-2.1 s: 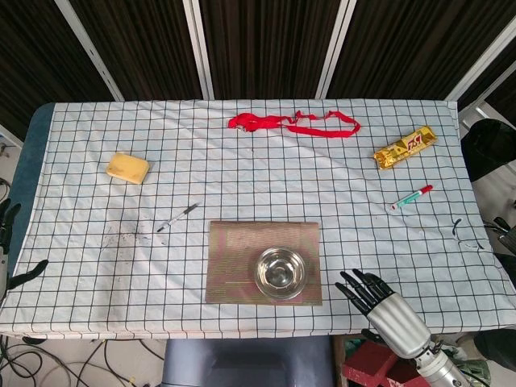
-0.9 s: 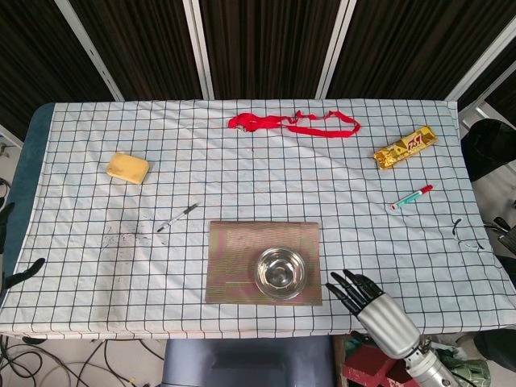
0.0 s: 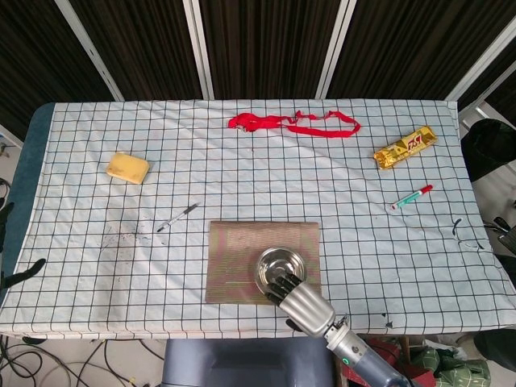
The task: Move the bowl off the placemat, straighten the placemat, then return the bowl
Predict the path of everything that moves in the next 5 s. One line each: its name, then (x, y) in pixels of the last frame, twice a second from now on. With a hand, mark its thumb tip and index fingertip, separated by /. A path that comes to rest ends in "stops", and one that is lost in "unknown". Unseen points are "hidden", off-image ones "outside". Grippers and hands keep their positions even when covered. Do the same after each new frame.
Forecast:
steel bowl: (281, 273) (281, 273) (280, 272) (294, 264) (333, 247) (367, 227) (390, 227) (391, 232) (394, 238) stops
right robot hand: (288, 322)/(268, 295) (286, 303)/(271, 279) (289, 296)/(277, 278) (304, 283)/(295, 268) (342, 255)/(336, 239) (380, 234)/(375, 216) (401, 238)/(398, 218) (401, 255)/(397, 227) (387, 278)/(377, 234) (331, 301)/(308, 260) (300, 300)/(278, 268)

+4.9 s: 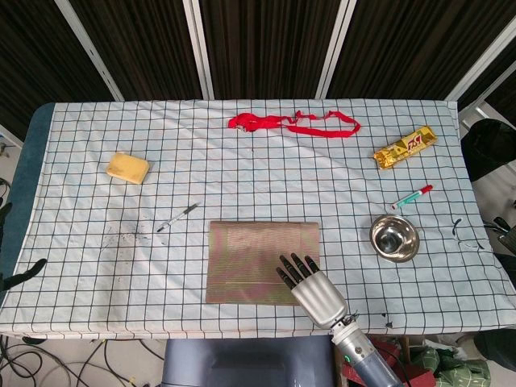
right robot hand: (300, 302)/(277, 269) (304, 298)/(282, 265) (310, 297)/(290, 263) (310, 297)/(291, 264) (309, 297)/(291, 264) (303, 295)/(286, 264) (296, 293)/(279, 262) (291, 288)/(279, 256) (293, 283)/(289, 271) (290, 279)/(287, 269) (275, 255)/(273, 246)

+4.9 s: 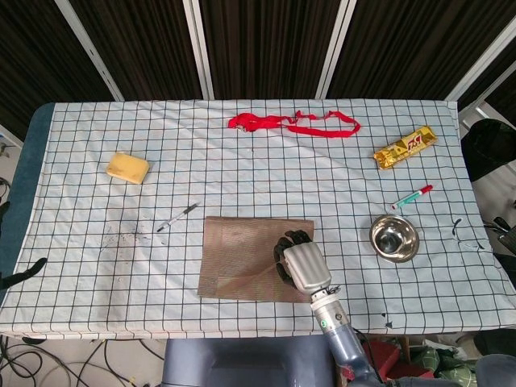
brown placemat: (256, 259) (255, 254) (257, 234) (259, 228) stops
left robot hand: (45, 260)/(10, 203) (44, 259)/(6, 201) (44, 259)/(8, 201) (45, 258)/(9, 201) (46, 261)/(13, 202) (50, 263)/(19, 206) (56, 267)/(33, 209) (103, 274)/(104, 224) (162, 285)/(180, 245) (188, 293)/(214, 259) (195, 296)/(221, 264)
right robot hand: (278, 265)/(277, 256) (261, 213)/(261, 204) (288, 181)/(291, 172) (302, 169)/(308, 152) (292, 191)/(309, 141) (323, 226)/(330, 169) (386, 263)/(399, 207) (406, 268)/(423, 213) (407, 265)/(427, 211) stops

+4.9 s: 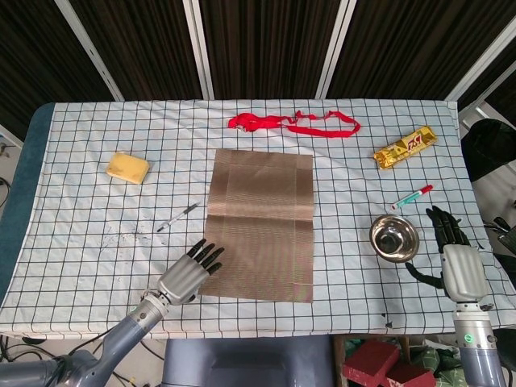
brown placemat: (258, 226) (258, 226) (259, 226) (261, 226) (261, 226) (262, 226) (261, 233) (258, 248) (252, 265) (238, 260) (231, 247)
left robot hand: (194, 297)/(221, 264) (198, 295)/(223, 263) (202, 294)/(223, 269) (211, 291)/(227, 273) (215, 291)/(228, 275) (217, 293)/(229, 277) (222, 302)/(235, 289) (224, 323)/(237, 311) (209, 340)/(223, 327) (173, 304)/(185, 289) (161, 258)/(170, 242)

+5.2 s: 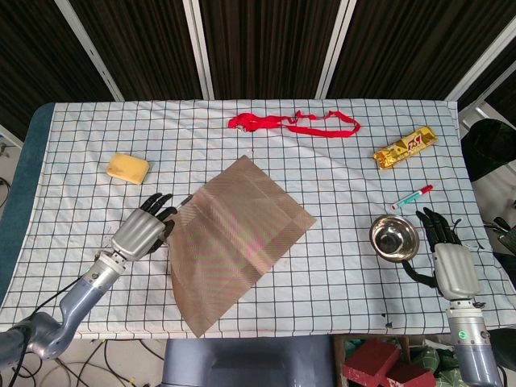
brown placemat: (231, 241) (234, 227) (226, 217) (223, 214) stops
left robot hand: (163, 239)/(172, 224) (170, 210)/(180, 193) (163, 183)/(172, 167) (152, 179)/(161, 151) (125, 210)/(126, 160) (79, 257)/(63, 201) (73, 259)/(54, 204) (70, 257)/(49, 202) (69, 253)/(48, 198) stops
right robot hand: (404, 261)/(417, 212) (402, 262)/(415, 213) (401, 263)/(413, 214) (399, 265)/(410, 215) (395, 268)/(406, 214) (379, 262)/(381, 209) (344, 254)/(333, 212) (317, 250)/(301, 215) (305, 245)/(289, 210) stops

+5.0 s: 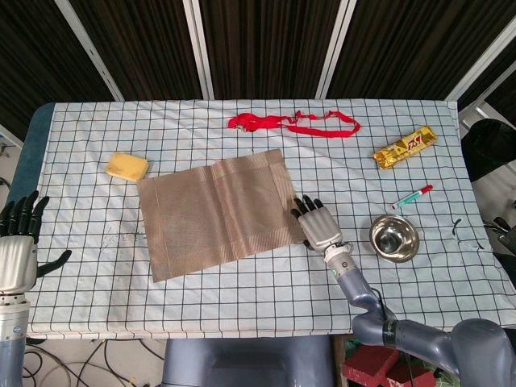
brown placemat: (222, 214) (220, 214) (218, 213) (218, 213) (218, 213) (220, 217) (233, 227) (243, 239) (244, 247) (249, 251) (252, 249)
left robot hand: (70, 252)/(48, 198) (70, 252)/(48, 198) (71, 252)/(48, 197) (72, 252)/(48, 197) (72, 253)/(49, 198) (73, 254)/(51, 199) (77, 257)/(56, 202) (80, 261)/(60, 206) stops
right robot hand: (305, 242)/(292, 211) (303, 240)/(289, 210) (298, 238)/(285, 210) (293, 236)/(287, 218) (291, 235)/(289, 226) (294, 242)/(292, 233) (306, 259)/(304, 250) (310, 287)/(309, 277) (310, 304)/(307, 294) (313, 309)/(312, 299) (321, 295)/(319, 287)

